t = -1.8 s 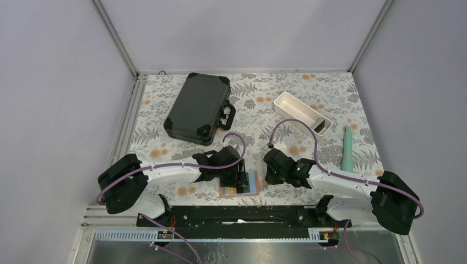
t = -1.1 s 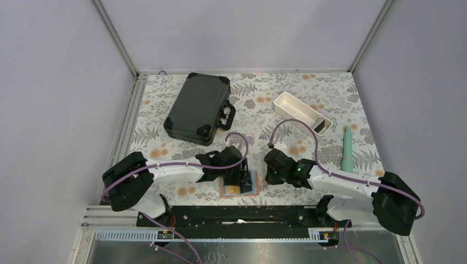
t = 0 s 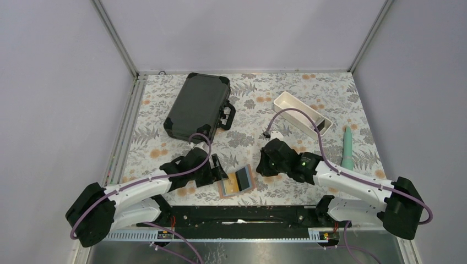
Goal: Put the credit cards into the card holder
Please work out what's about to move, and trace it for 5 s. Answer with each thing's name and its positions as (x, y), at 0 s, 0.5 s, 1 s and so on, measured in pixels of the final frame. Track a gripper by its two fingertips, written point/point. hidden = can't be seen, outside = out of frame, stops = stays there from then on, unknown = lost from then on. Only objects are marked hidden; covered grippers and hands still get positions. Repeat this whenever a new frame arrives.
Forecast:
brown leather card holder: (236, 182) (234, 184) (232, 186) (232, 186) (233, 185) (232, 184) (230, 185) stops
robot's left gripper: (213, 181)/(227, 176) (218, 180)/(224, 178) (219, 181)/(223, 179) (210, 180)/(216, 176) (206, 180)/(214, 175) (207, 181)/(215, 176) (211, 181)/(218, 177) (215, 182)/(219, 180) (218, 181)/(218, 181) (218, 180)/(218, 180) (220, 175)/(220, 175)
robot's right gripper: (257, 170)/(257, 170) (240, 174)/(240, 174) (224, 183)/(224, 183) (209, 187)/(219, 183) (238, 156)/(251, 154) (251, 176)/(257, 175) (236, 183)/(243, 182) (232, 184)/(239, 184) (229, 185)/(236, 185) stops

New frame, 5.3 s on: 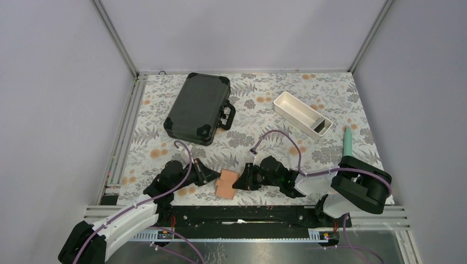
brown leather card holder: (227, 184) (229, 181) (232, 178) (233, 176) (232, 176) (230, 174) (227, 165) (225, 155) hidden hidden (244, 157)
robot's left gripper: (221, 174)/(221, 174) (223, 175)/(226, 175) (221, 171)/(226, 171) (217, 171)/(223, 171) (223, 177)/(228, 179) (229, 182)/(229, 183) (221, 168)/(223, 169) (221, 162)/(224, 163) (228, 167)/(231, 168) (228, 168)/(231, 170) (228, 161)/(246, 174)
robot's right gripper: (233, 185)/(234, 185) (237, 185)/(238, 184) (238, 180)/(239, 179) (240, 177)/(241, 177) (239, 180)/(239, 179) (238, 178)/(238, 178) (240, 162)/(250, 162) (225, 152)/(235, 156) (225, 151)/(237, 156) (233, 156)/(236, 157) (248, 155)/(248, 155)

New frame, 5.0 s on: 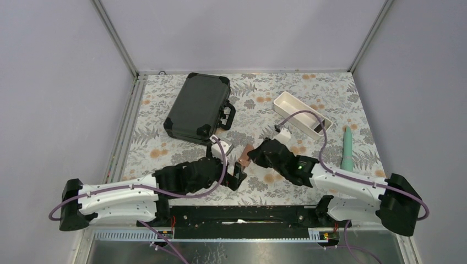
brown leather card holder: (244, 157) (241, 152) (234, 167) (230, 172) (228, 169) (220, 162) stops
robot's left gripper: (228, 161)/(246, 174) (218, 148)/(230, 153) (229, 162)/(231, 167) (231, 173)/(230, 175) (228, 168)/(228, 169) (217, 161)/(219, 161) stops
robot's right gripper: (250, 153)/(250, 153) (248, 148)/(248, 148) (240, 161)/(240, 161) (237, 165)/(237, 165) (237, 155)/(243, 146) (239, 154)/(246, 152) (236, 161)/(240, 160) stops

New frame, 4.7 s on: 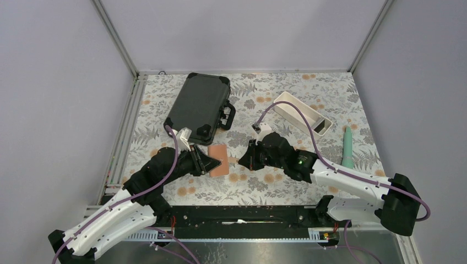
robot's right gripper: (239, 161)/(239, 161) (235, 162)/(235, 162) (228, 165)/(228, 165) (228, 165)/(228, 165) (228, 165)/(228, 165) (228, 164)/(228, 164) (228, 162)/(228, 162) (229, 164)/(229, 164) stops

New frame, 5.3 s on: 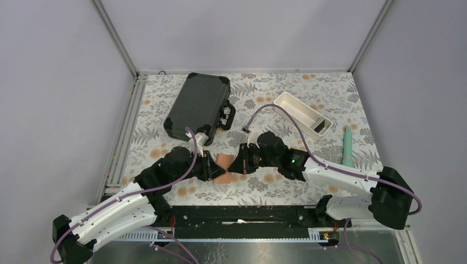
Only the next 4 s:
brown leather card holder: (223, 168) (222, 171) (220, 174) (219, 176) (219, 177) (224, 174) (229, 172) (233, 172) (234, 173)
robot's left gripper: (223, 170)/(226, 171) (222, 172)/(224, 173) (220, 176)/(223, 176) (218, 178)/(221, 178) (218, 180)/(221, 180) (221, 174)/(224, 174) (228, 173)/(230, 173) (223, 173)/(231, 173) (201, 157)/(218, 154)
robot's right gripper: (228, 169)/(228, 169) (227, 171)/(227, 171) (224, 175)/(224, 175) (222, 177)/(222, 177) (221, 178)/(221, 178) (222, 167)/(226, 167) (246, 146)/(261, 146) (267, 141)/(284, 143) (280, 141)/(300, 144)

